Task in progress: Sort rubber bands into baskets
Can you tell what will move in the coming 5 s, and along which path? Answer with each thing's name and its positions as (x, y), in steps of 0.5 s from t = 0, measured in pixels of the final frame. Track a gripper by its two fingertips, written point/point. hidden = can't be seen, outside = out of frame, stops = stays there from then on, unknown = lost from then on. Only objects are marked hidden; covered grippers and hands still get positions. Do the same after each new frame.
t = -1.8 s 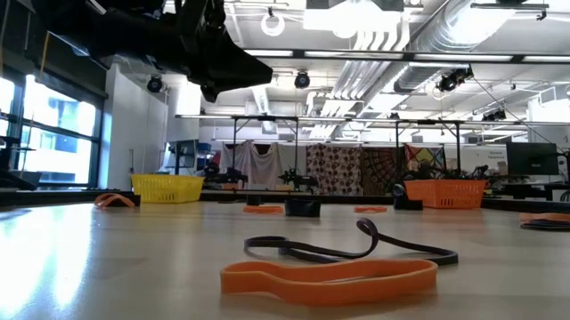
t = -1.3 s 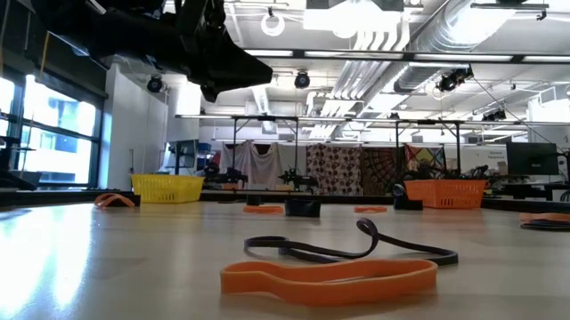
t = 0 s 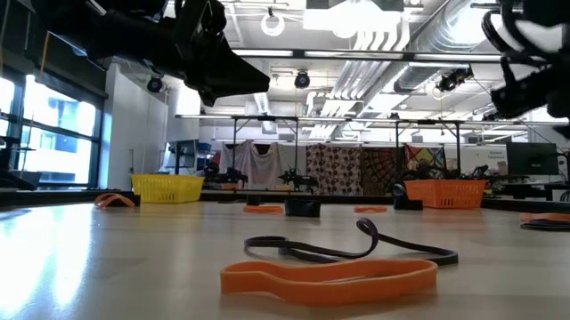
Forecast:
thin black rubber band: (548, 225) (548, 225) (527, 220) (408, 142) (391, 122) (374, 101) (362, 88) (353, 92) (320, 101) (261, 105) (233, 106)
robot's left gripper: (269, 87)/(269, 83) (269, 88)/(269, 84) (268, 90)/(268, 86) (270, 67)/(269, 60) (286, 34)/(284, 17) (328, 46)/(331, 30) (343, 65)/(349, 53) (347, 60)/(347, 58) (328, 65)/(328, 65) (274, 77)/(274, 77) (232, 87)/(232, 87)
robot's right gripper: outside outside (511, 178)/(511, 178) (427, 85)/(427, 85) (379, 43)/(379, 43) (373, 35)/(373, 35) (369, 28)/(369, 28) (368, 22)/(368, 22) (371, 26)/(372, 35) (374, 35)/(376, 44) (372, 44)/(374, 51)

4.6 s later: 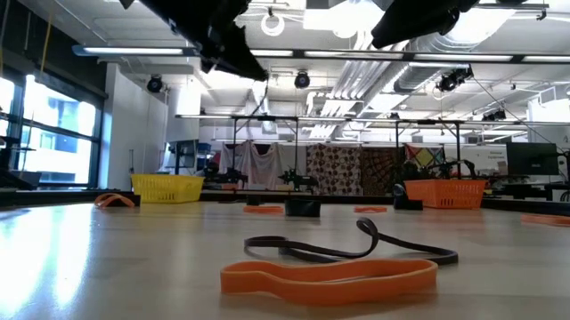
thin black rubber band: (249, 106) (229, 106) (199, 133) (185, 151) (179, 159) (172, 158) (168, 158) (173, 167) hidden hidden hidden
robot's left gripper: (264, 80)/(264, 80) (227, 92)/(227, 92) (198, 114)/(198, 114) (177, 125)/(177, 125) (168, 141)/(168, 141) (166, 137)/(166, 137) (172, 133)/(172, 133) (174, 145)/(174, 145) (175, 156)/(175, 156) (165, 181)/(165, 181) (170, 182)/(171, 182)
robot's right gripper: (375, 36)/(376, 44) (367, 56)/(369, 61) (349, 94)/(349, 94) stops

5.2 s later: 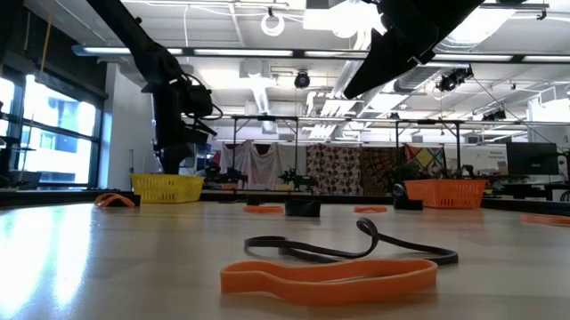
wide black rubber band: (126, 200) (126, 200) (126, 200) (126, 200) (126, 200) (126, 200) (126, 200) (126, 200) (126, 200) (143, 188) (185, 158)
robot's left gripper: (172, 181)/(173, 183) (169, 178)/(170, 181) (192, 149)/(192, 149) (203, 133)/(203, 133) (149, 146)/(149, 146) (143, 157)/(144, 158) (136, 183)/(137, 187) (141, 191)/(142, 195) (141, 194)/(141, 195) (141, 193)/(141, 193) (153, 176)/(153, 176)
robot's right gripper: (348, 95)/(348, 95) (348, 95)/(348, 95) (340, 88)/(340, 88) (325, 102)/(325, 102) (329, 122)/(329, 122) stops

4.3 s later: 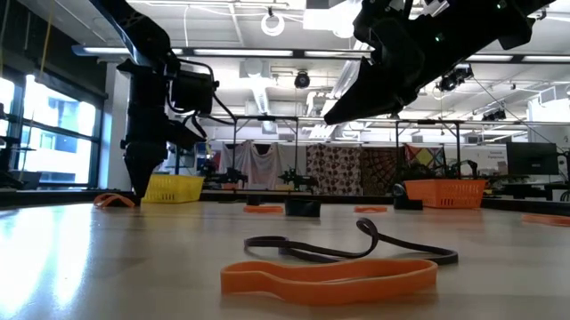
wide black rubber band: (126, 200) (169, 170) (211, 140) (253, 110) (270, 95) (287, 80) (292, 79) (293, 88) (296, 95) (297, 105) (338, 116)
robot's left gripper: (141, 194)/(141, 195) (145, 187)/(145, 187) (196, 148)/(196, 148) (262, 93)/(262, 93) (286, 78)/(286, 78) (293, 60)/(293, 60) (295, 56)/(295, 56) (292, 62)/(292, 60) (279, 75)/(279, 71) (260, 67)/(259, 62) (248, 75)/(247, 70)
robot's right gripper: (327, 119)/(327, 119) (327, 119)/(327, 119) (326, 118)/(326, 118) (311, 112)/(311, 112) (299, 130)/(305, 132) (278, 81)/(289, 91) (284, 86)/(286, 87) (288, 96)/(288, 96) (291, 104)/(291, 104) (293, 115)/(293, 115) (334, 125)/(334, 125)

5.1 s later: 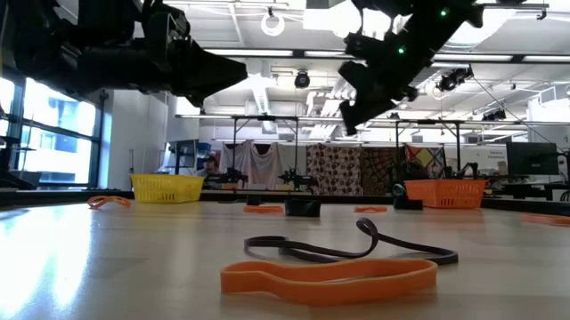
wide black rubber band: (348, 118) (385, 131) (422, 143) (433, 155) (437, 167) (441, 177) hidden hidden hidden hidden hidden
robot's left gripper: (248, 75)/(247, 69) (247, 81)/(246, 75) (247, 86)/(246, 80) (247, 87)/(246, 82) stops
robot's right gripper: (349, 126)/(349, 126) (419, 142)/(419, 142) (431, 152)/(431, 152) (436, 158)/(436, 158) (442, 163)/(442, 163) (445, 180)/(445, 180) (449, 196)/(449, 196) (448, 198)/(452, 197) (441, 191)/(448, 188) (395, 156)/(395, 156) (390, 159)/(390, 159)

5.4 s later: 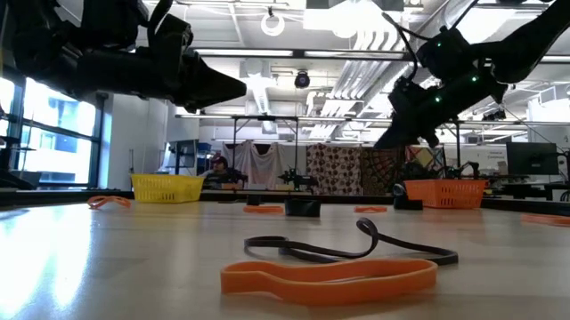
orange rubber band: hidden hidden hidden hidden hidden hidden hidden hidden hidden (87, 136) (218, 100)
robot's left gripper: (247, 91)/(247, 88) (219, 113)/(219, 113) (159, 100)/(159, 100) (3, 97)/(3, 97) outside outside outside outside outside (96, 129)/(96, 129) (221, 102)/(221, 102)
robot's right gripper: (375, 148)/(375, 148) (364, 135)/(364, 135) (362, 129)/(362, 129) (361, 128)/(361, 128) (361, 128)/(361, 128) (361, 128)/(361, 128) (362, 130)/(362, 130) (363, 131)/(363, 131) (363, 131)/(363, 131) (359, 122)/(359, 122) (352, 96)/(352, 96)

